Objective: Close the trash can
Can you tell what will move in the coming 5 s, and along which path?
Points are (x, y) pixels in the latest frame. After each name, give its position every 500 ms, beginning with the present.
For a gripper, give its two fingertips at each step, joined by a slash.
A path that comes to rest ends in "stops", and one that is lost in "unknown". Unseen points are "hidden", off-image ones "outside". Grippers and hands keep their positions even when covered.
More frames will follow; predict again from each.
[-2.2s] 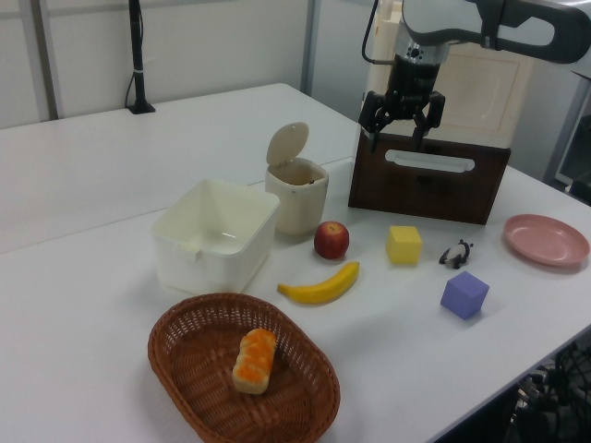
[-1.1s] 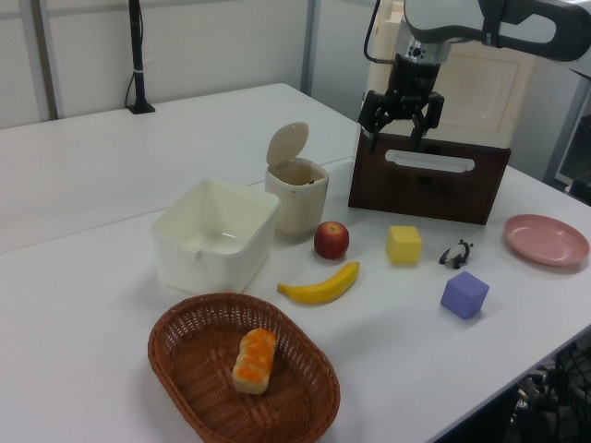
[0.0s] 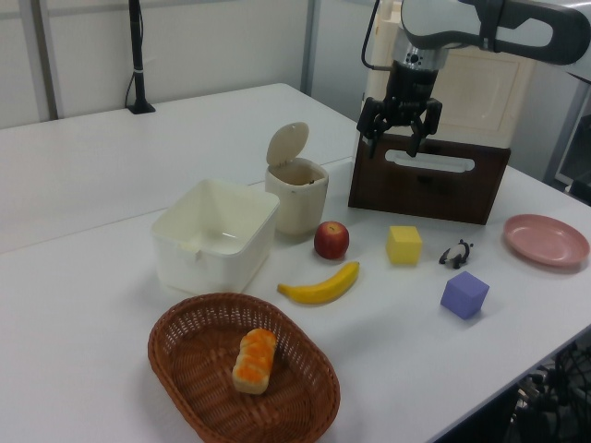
gripper: (409, 155)/(369, 156) (409, 155)/(369, 157) (392, 163)/(383, 163) (387, 163)/(387, 163) (383, 161)/(383, 161) (331, 132)/(331, 132) (300, 103)/(300, 103) (288, 105)/(288, 105) (282, 124)/(282, 124) (283, 152)/(283, 152) (289, 143)/(288, 143)

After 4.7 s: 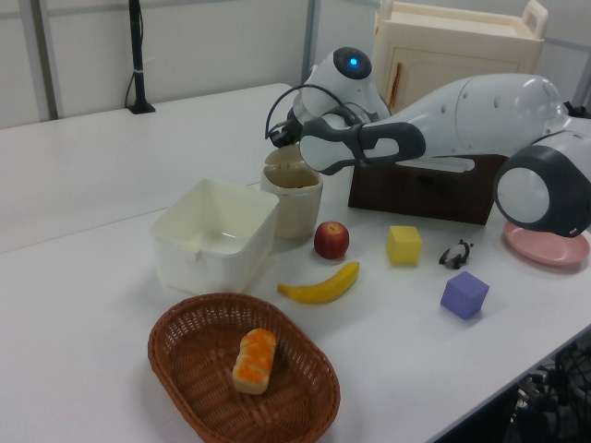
gripper: (283, 148)/(282, 148) (292, 148)/(291, 148) (298, 158)/(298, 158) (303, 172)/(302, 172) (301, 176)/(301, 176) (302, 178)/(301, 178) (302, 178)/(302, 178) (309, 161)/(298, 164) (338, 123)/(322, 126) (388, 137)/(348, 148) (414, 134)/(372, 139)

